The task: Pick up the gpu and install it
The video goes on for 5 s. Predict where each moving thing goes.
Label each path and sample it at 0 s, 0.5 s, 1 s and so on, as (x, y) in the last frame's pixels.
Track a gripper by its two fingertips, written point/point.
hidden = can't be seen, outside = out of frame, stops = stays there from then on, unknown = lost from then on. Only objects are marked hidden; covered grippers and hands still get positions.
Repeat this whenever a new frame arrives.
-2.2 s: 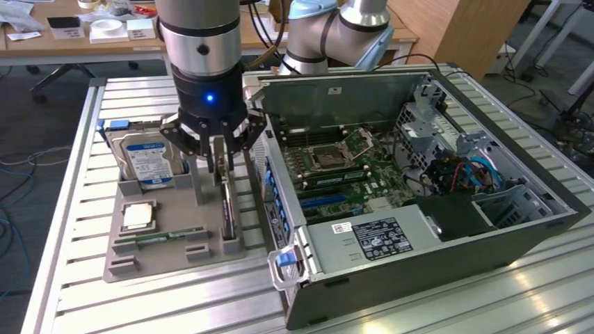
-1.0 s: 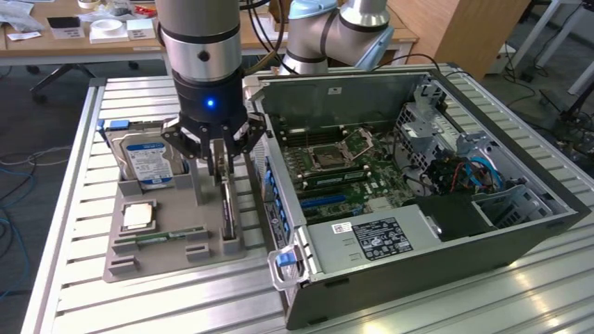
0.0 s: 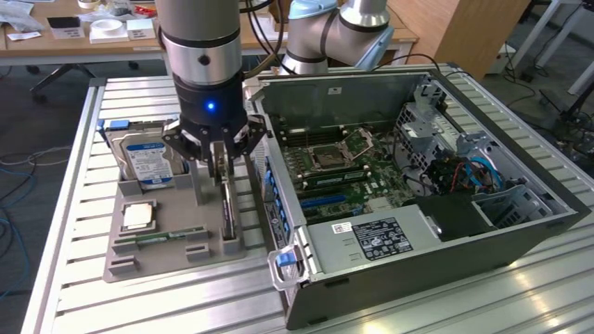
gripper: (231, 172)/(213, 174) (231, 174)/(214, 176) (231, 175)/(214, 177) (231, 176)/(214, 177) (233, 175)/(211, 177) (233, 178)/(212, 180) (234, 182)/(212, 184) (234, 184)/(213, 187) stops

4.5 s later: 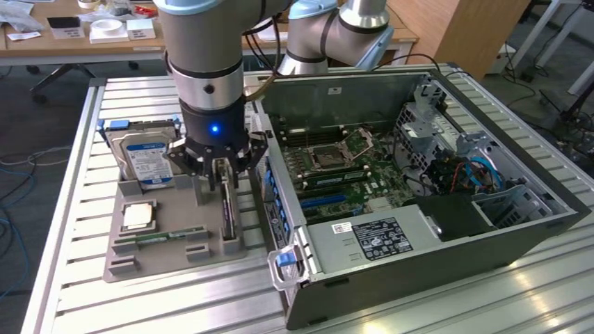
gripper: (235, 185)/(214, 187) (235, 188)/(215, 191) (235, 192)/(215, 194) (236, 196)/(216, 198) (236, 197)/(216, 200) stops

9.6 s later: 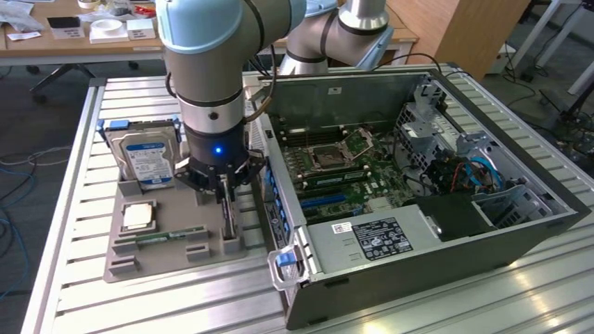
graphics card: (226, 196) (225, 191) (225, 186) (224, 182) (224, 177) (223, 173) (222, 167) (222, 161) (221, 154) (221, 147) (220, 140)
gripper: (230, 198)/(220, 200) (230, 195)/(220, 196) (230, 190)/(219, 191) (229, 184)/(218, 186) (229, 179)/(218, 180) (228, 173)/(217, 175) (228, 168)/(217, 169) (227, 162)/(216, 163) (227, 155)/(215, 156) (226, 147)/(214, 149) (226, 140)/(213, 141)

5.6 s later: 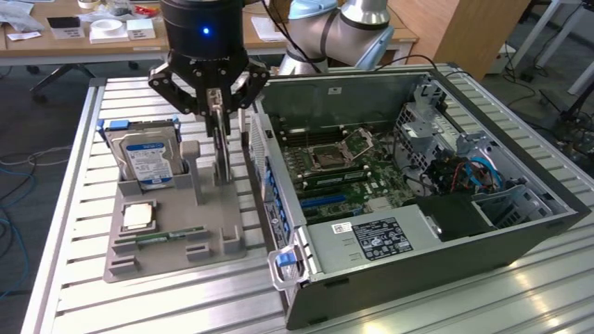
graphics card: (219, 133) (219, 128) (218, 122) (218, 117) (217, 113) (217, 111) (217, 109) (216, 107) (221, 106) (228, 106) (235, 105)
gripper: (225, 133)/(212, 134) (225, 128)/(212, 129) (224, 121)/(211, 122) (224, 115)/(210, 116) (223, 110)/(210, 111) (223, 106)/(209, 108) (223, 105)/(209, 106) (223, 105)/(209, 106) (224, 105)/(210, 106) (229, 105)/(215, 106) (239, 104)/(225, 105)

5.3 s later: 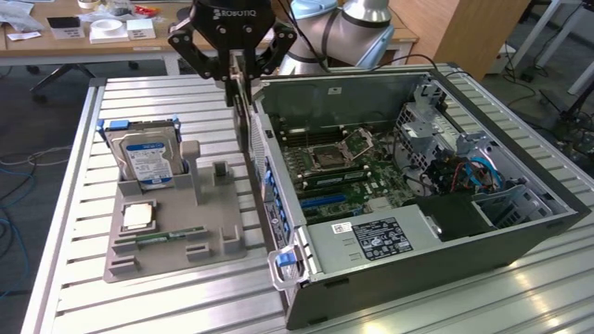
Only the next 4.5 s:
graphics card: (239, 105) (251, 104) (262, 102) (272, 102) (281, 101) (291, 101) (300, 100) (311, 99) (323, 98) (336, 98)
gripper: (245, 103)/(232, 104) (256, 102)/(243, 103) (266, 101)/(253, 102) (275, 101)/(262, 102) (283, 100)/(270, 101) (292, 99)/(280, 100) (302, 98)/(289, 99) (313, 97)/(301, 98) (323, 96)/(311, 97) (335, 95)/(324, 96)

